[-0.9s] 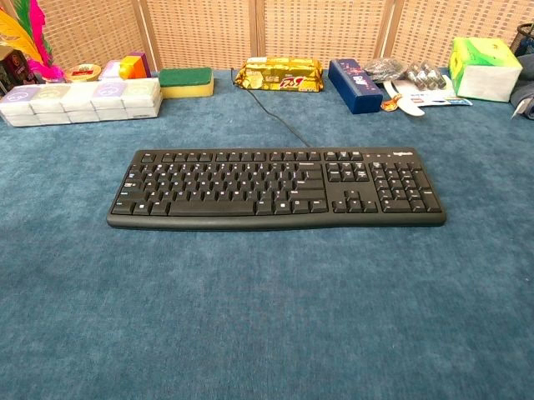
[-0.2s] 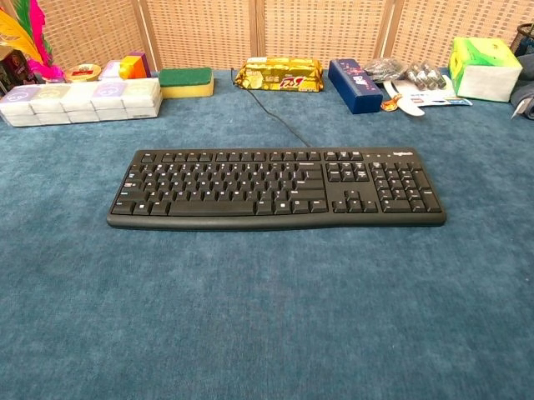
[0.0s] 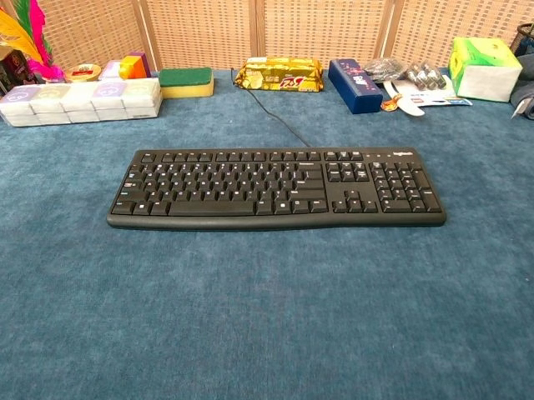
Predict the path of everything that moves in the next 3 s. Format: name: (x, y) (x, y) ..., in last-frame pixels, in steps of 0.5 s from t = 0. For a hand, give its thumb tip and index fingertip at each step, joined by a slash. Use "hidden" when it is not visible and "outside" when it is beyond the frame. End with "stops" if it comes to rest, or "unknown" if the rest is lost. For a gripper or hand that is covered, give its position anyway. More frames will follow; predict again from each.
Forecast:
five-fingered robot hand: outside (139, 102)/(128, 123) (232, 127)/(202, 145) (244, 140)/(211, 154) (243, 139)/(209, 154) (208, 99)/(182, 122) (19, 97)/(25, 127)

